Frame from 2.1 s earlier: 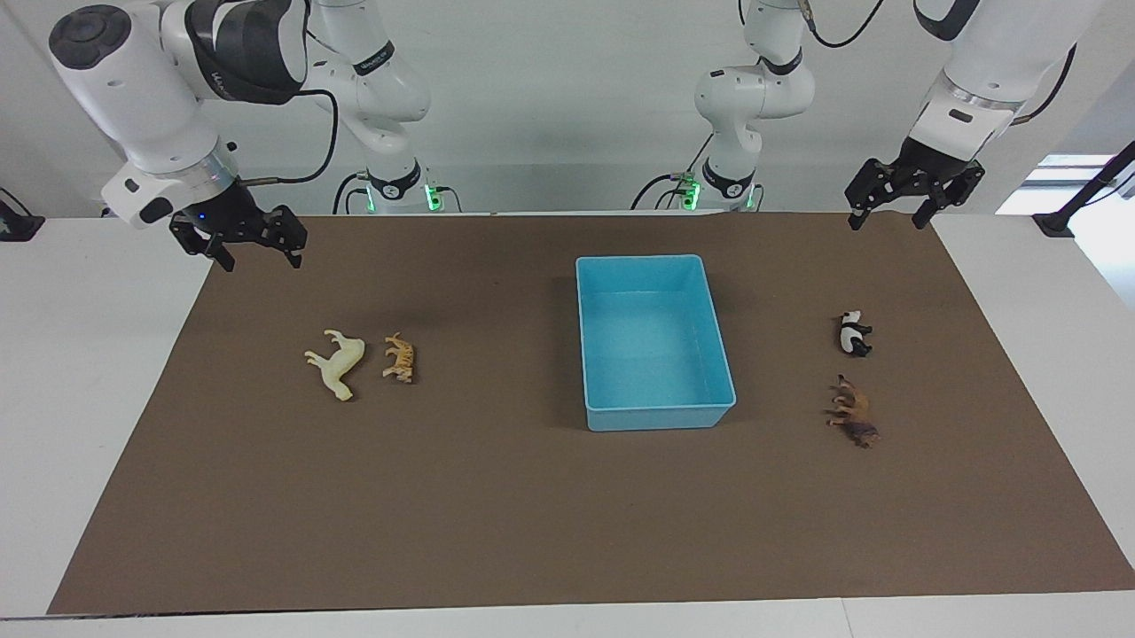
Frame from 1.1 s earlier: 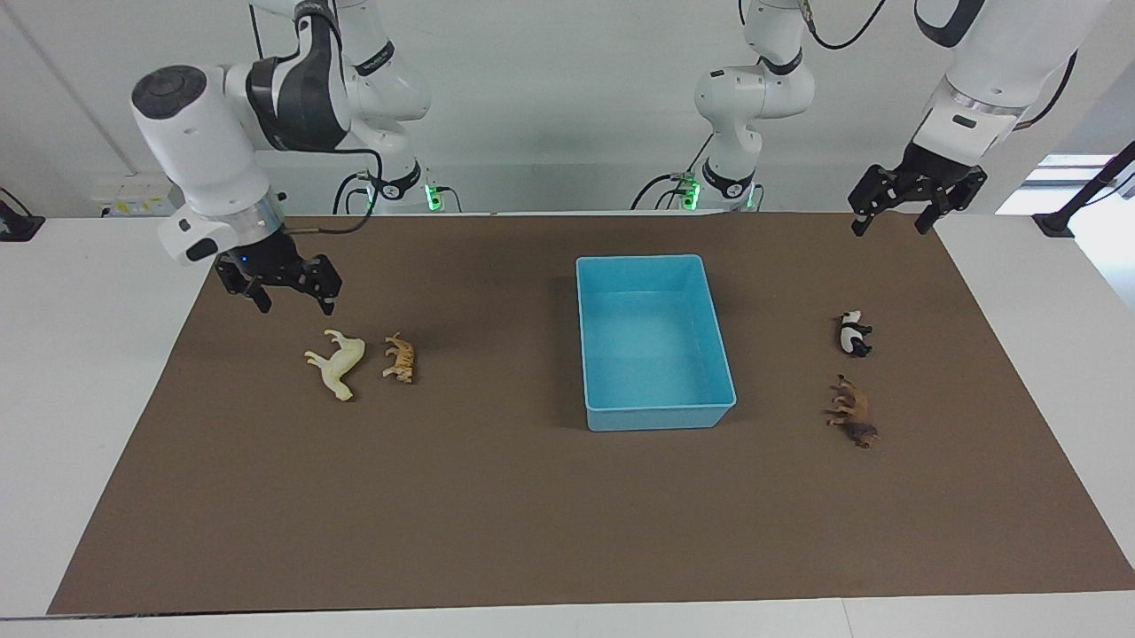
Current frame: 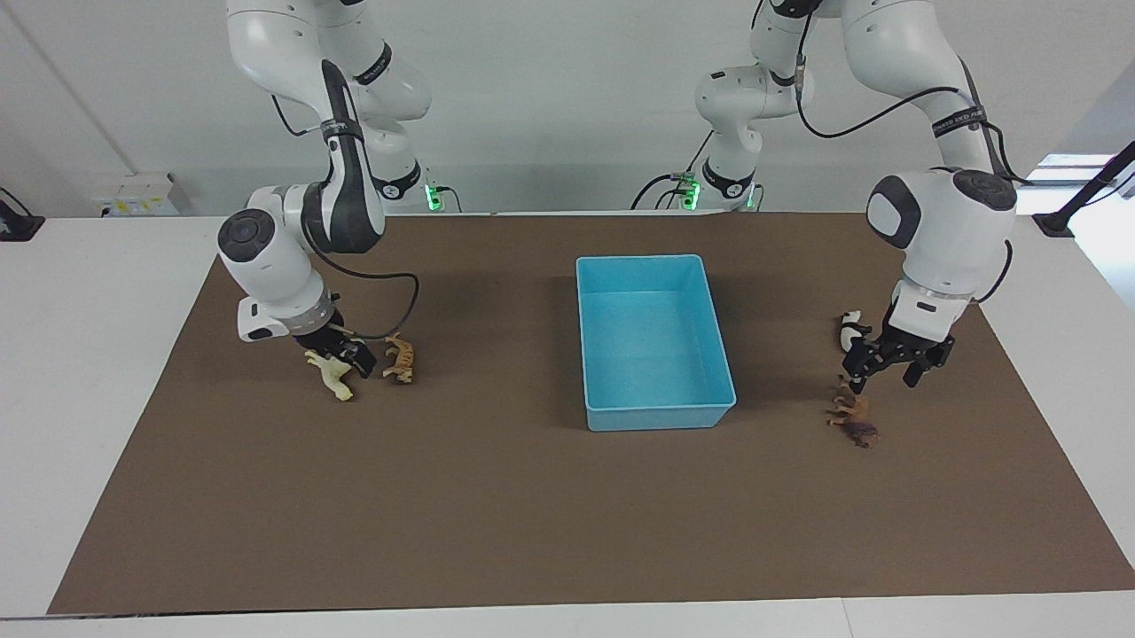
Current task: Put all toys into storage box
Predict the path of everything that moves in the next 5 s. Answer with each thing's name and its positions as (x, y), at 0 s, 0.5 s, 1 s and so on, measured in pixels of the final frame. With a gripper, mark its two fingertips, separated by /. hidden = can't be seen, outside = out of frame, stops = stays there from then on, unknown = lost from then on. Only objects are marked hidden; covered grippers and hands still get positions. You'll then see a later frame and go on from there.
cream toy horse: (337, 363) (337, 363) (337, 363) (337, 364) (343, 364) (374, 358) (428, 348) (471, 340) (593, 305) (624, 344) (646, 350)
brown toy lion: (853, 411) (853, 411) (853, 411) (853, 411) (841, 398) (782, 363) (675, 349) (645, 378) stops
robot's left gripper: (860, 390)/(910, 384) (858, 432)/(910, 427) (849, 432)/(898, 427) (846, 430)/(880, 427) (837, 430)/(859, 426) (774, 368)/(794, 360) (679, 354)/(710, 340) (739, 340)/(783, 323) (859, 348)/(910, 346) (869, 356)/(921, 360) (848, 351)/(897, 356)
robot's right gripper: (326, 355)/(365, 375) (333, 349)/(371, 368) (326, 347)/(365, 365) (324, 354)/(359, 370) (336, 360)/(354, 368) (373, 349)/(392, 357) (429, 338)/(448, 348) (475, 329)/(494, 339) (596, 297)/(617, 303) (603, 294)/(642, 303) (485, 334)/(538, 343)

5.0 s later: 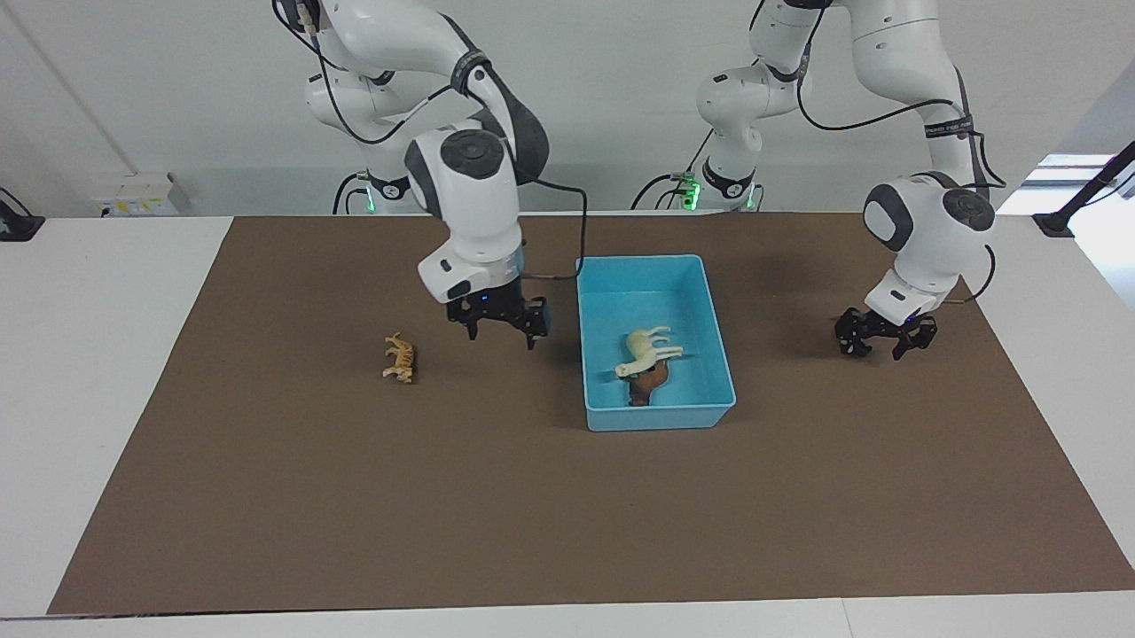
orange toy tiger: (401, 358) (401, 358) (401, 361) (401, 362) (401, 363) (396, 363) (471, 335) (613, 294) (613, 333) (603, 353) (603, 353)
black and white toy panda: (853, 333) (853, 333) (855, 333) (803, 320) (695, 304) (690, 350) (692, 380) stops
robot's left gripper: (847, 351)/(895, 356) (843, 348)/(885, 352) (850, 351)/(874, 352) (819, 335)/(844, 331) (690, 326)/(713, 319) (674, 334)/(718, 320) (770, 271)/(816, 256) (856, 217)/(911, 211) (867, 236)/(922, 232) (861, 223)/(918, 220) (855, 222)/(913, 219)
robot's right gripper: (474, 339)/(527, 348) (415, 353)/(464, 361) (372, 354)/(420, 360) (380, 355)/(425, 359) (396, 359)/(410, 360) (393, 359)/(407, 361) (459, 328)/(474, 332) (613, 287)/(628, 290) (615, 289)/(658, 297) (547, 320)/(599, 329) (529, 316)/(580, 322)

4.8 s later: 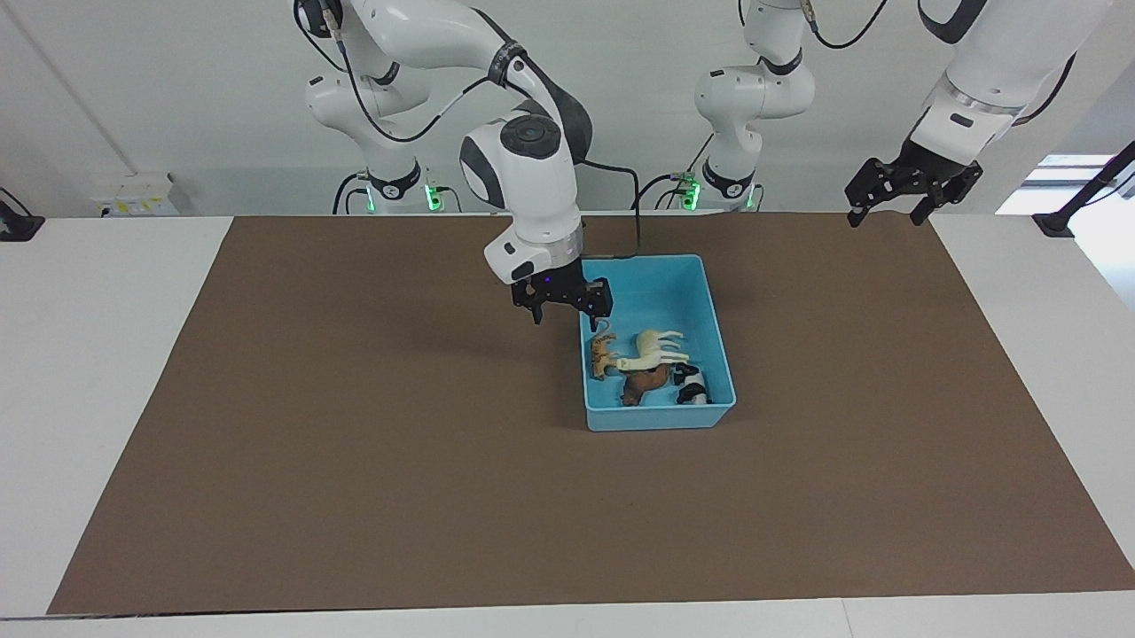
robot's right gripper: (540, 323)/(592, 330) (462, 329)/(517, 332) (319, 309)/(383, 307) (283, 241)/(346, 242) (280, 252)/(341, 253) (262, 253)/(324, 253) (249, 258)/(311, 259) (244, 257)/(306, 259) (248, 259)/(310, 260) (229, 259)/(291, 261) (227, 261)/(290, 260)

